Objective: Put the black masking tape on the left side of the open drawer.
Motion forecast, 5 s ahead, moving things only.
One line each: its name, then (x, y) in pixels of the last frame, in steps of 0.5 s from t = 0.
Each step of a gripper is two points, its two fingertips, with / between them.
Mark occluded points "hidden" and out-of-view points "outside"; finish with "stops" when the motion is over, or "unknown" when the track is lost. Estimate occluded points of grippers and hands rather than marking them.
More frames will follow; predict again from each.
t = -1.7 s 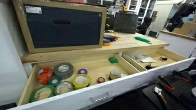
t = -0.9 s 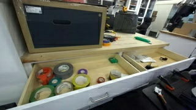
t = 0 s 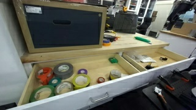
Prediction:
gripper: (167, 29)/(165, 27) (158, 25)/(155, 24) (147, 22)/(144, 22) (137, 22)/(133, 21) (129, 23)/(125, 23) (122, 25)/(119, 26) (118, 26)/(116, 28) (115, 30)/(114, 32) (111, 32)/(112, 34) (110, 35)/(112, 37) (109, 38)/(112, 41)

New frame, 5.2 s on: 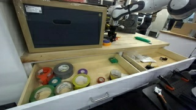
black tape roll: (109, 38) (109, 38) (110, 36) (111, 26) (114, 19) (118, 15) (122, 16) (126, 19) (128, 22) (131, 27) (133, 31)
gripper: (109, 40)/(112, 42) (109, 40)/(111, 42) (110, 38)/(112, 39) (113, 28)/(114, 29) (116, 20)/(117, 21) (120, 17)/(120, 18) (124, 18)/(125, 18) (126, 20)/(127, 21) (135, 24)/(137, 25) (143, 29)/(145, 30) (136, 34)/(138, 36)

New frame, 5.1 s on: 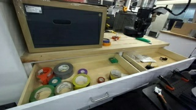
black tape roll: (134, 32) (130, 35) (127, 37) (127, 38) (126, 43) (122, 50) (118, 56) (116, 59) (115, 61) (113, 62) (111, 62)
gripper: (135, 35)/(137, 37) (129, 39)/(132, 41) (128, 41)/(131, 43) (128, 41)/(131, 43) (128, 47)/(132, 49) (125, 53)/(128, 55) (120, 59)/(123, 62) (118, 64)/(121, 66) (116, 65)/(118, 67) (114, 66)/(115, 68) (112, 65)/(113, 68)

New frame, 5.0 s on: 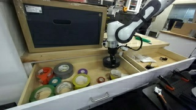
black tape roll: (111, 62) (111, 61) (111, 62) (111, 63) (111, 63) (112, 63) (112, 63) (110, 62) (108, 62) (104, 63) (105, 64)
gripper: (112, 65)/(113, 68) (111, 65)/(112, 67) (109, 61)/(110, 67) (107, 61)/(109, 67) (111, 61)/(112, 68) (113, 64)/(113, 68) (112, 65)/(112, 68) (110, 63)/(109, 66) (107, 63)/(107, 66) (104, 63)/(104, 67) (105, 64)/(104, 67)

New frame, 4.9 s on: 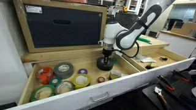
gripper: (105, 64)/(105, 67) (104, 60)/(104, 65) (103, 60)/(103, 66) (112, 64)/(112, 69) (127, 66)/(126, 70) (133, 60)/(129, 61) (134, 53)/(129, 53) (133, 47)/(129, 48) (137, 41)/(132, 42) (140, 34)/(135, 34) (140, 31)/(136, 31)

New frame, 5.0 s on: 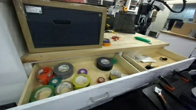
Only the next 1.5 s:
gripper: (140, 31)/(136, 31) (141, 26)/(137, 25) (144, 21)/(139, 19) (150, 20)/(143, 19)

